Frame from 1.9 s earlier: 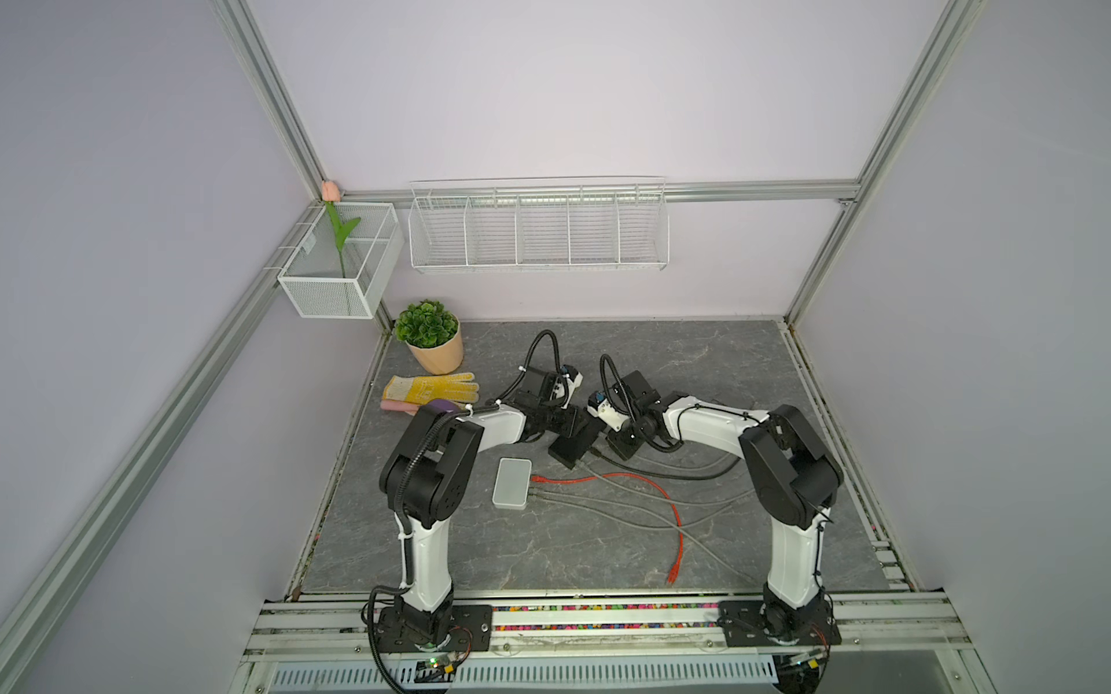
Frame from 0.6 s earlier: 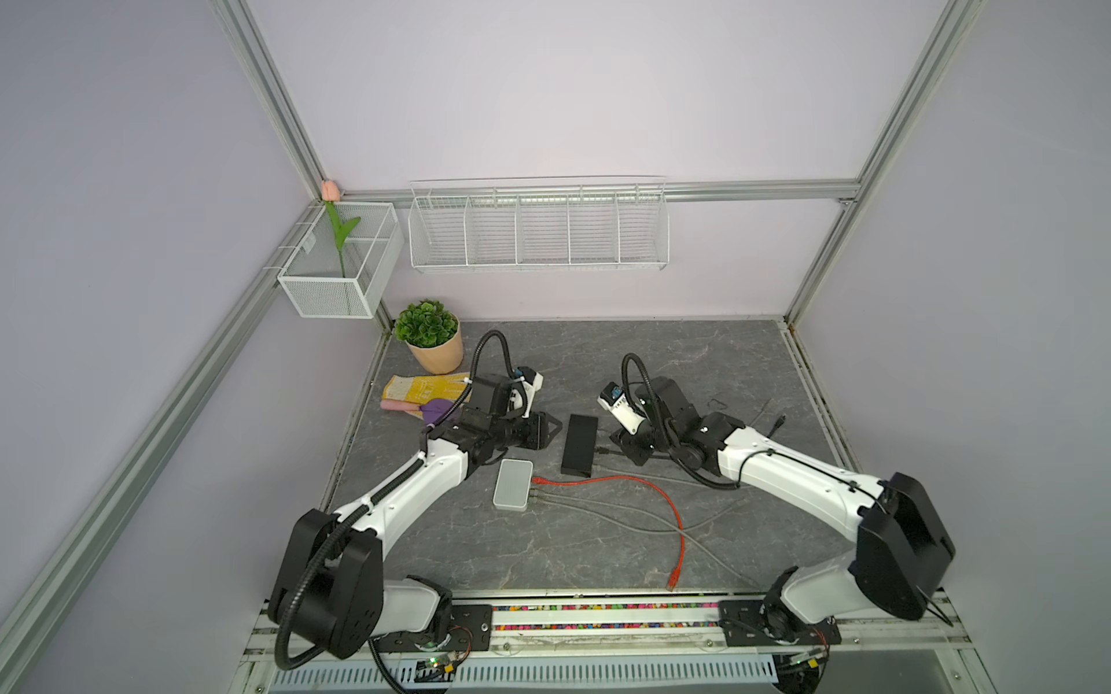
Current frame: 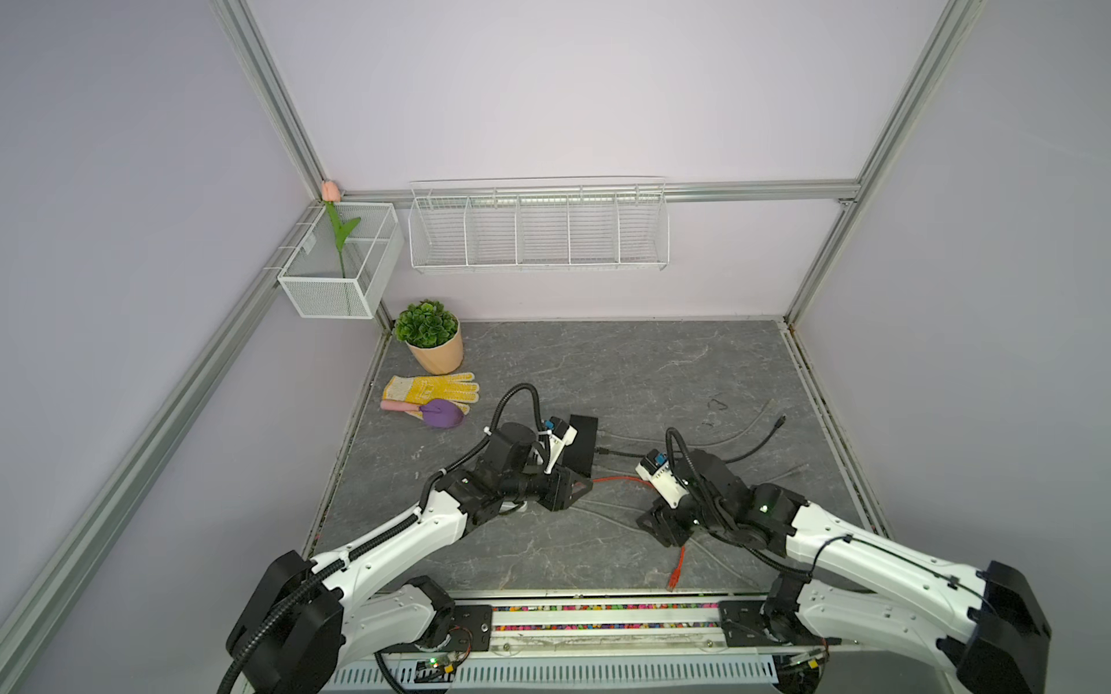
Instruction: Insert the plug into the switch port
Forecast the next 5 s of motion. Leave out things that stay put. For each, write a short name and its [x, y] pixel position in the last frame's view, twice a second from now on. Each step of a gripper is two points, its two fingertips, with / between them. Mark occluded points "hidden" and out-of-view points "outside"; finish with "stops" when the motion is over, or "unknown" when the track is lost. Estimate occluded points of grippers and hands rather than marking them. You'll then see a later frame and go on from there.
red ethernet cable: [642, 489] [642, 489] [644, 488] [649, 481] [645, 468] stops
black cable with plug: [701, 460] [701, 460] [701, 459] [698, 453] [690, 438] [687, 433] stops
grey ethernet cable: [653, 517] [653, 517] [654, 511] [658, 481] [652, 455] stops
grey ethernet cable: [646, 529] [646, 525] [646, 516] [645, 488] [642, 467] stops
robot's left gripper: [577, 479]/[591, 486] [575, 506]/[589, 513] [569, 512]/[583, 518] [545, 494]/[561, 497] [533, 467]/[548, 466] [529, 440]/[544, 440] [505, 408]/[523, 408] [466, 402]/[488, 400] [444, 408]/[468, 405] [438, 423]/[463, 418] [430, 435]/[456, 430]
robot's right gripper: [638, 523]/[655, 506] [648, 548]/[665, 537] [653, 535]/[674, 525] [655, 491]/[677, 484] [646, 463]/[666, 457] [647, 462]/[669, 453] [668, 425]/[695, 414] [724, 411]/[757, 404] [750, 433]/[784, 431] [746, 446]/[780, 446] [746, 459]/[786, 460]

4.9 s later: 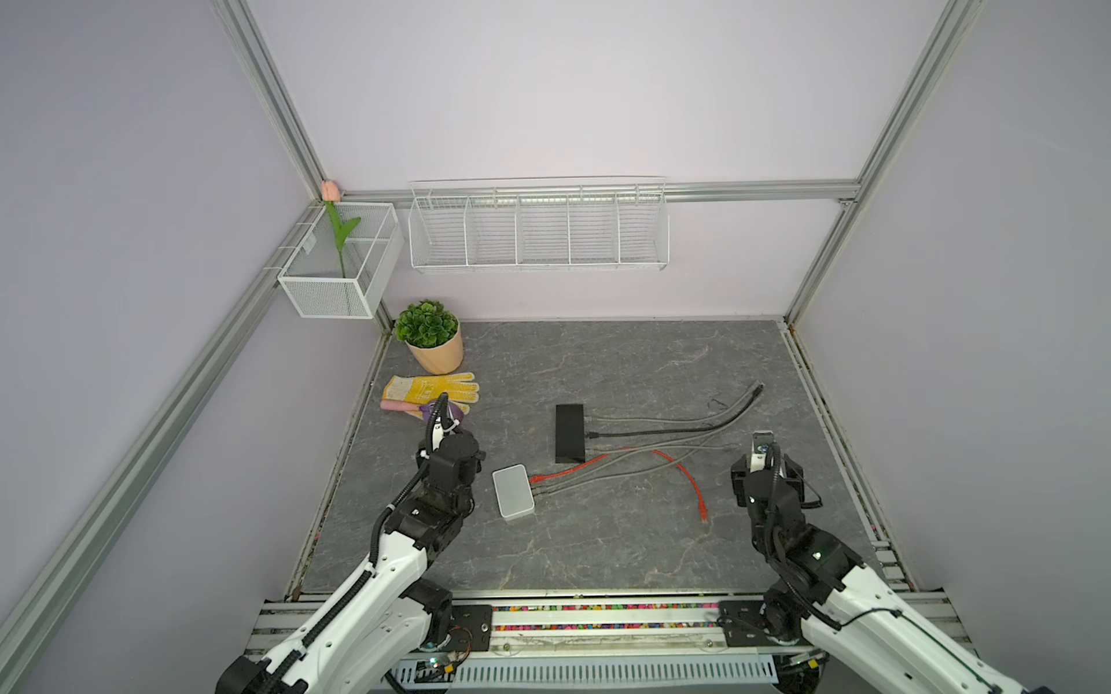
robot's left gripper: [432, 435]/[458, 429] [424, 448]/[450, 442] [416, 450]/[448, 441] [403, 450]/[451, 434] [395, 448]/[443, 429] [390, 445]/[437, 423] [395, 439]/[441, 419] [408, 434]/[453, 418] [412, 436]/[458, 423] [418, 427]/[464, 418] [408, 414]/[452, 401]
robot's right gripper: [746, 457]/[785, 458] [739, 459]/[783, 460] [732, 455]/[776, 455] [739, 445]/[783, 448] [727, 438]/[769, 437] [730, 424]/[772, 426] [735, 420]/[777, 426] [735, 423]/[776, 428] [717, 425]/[757, 423] [732, 402]/[770, 403] [727, 410]/[764, 411]

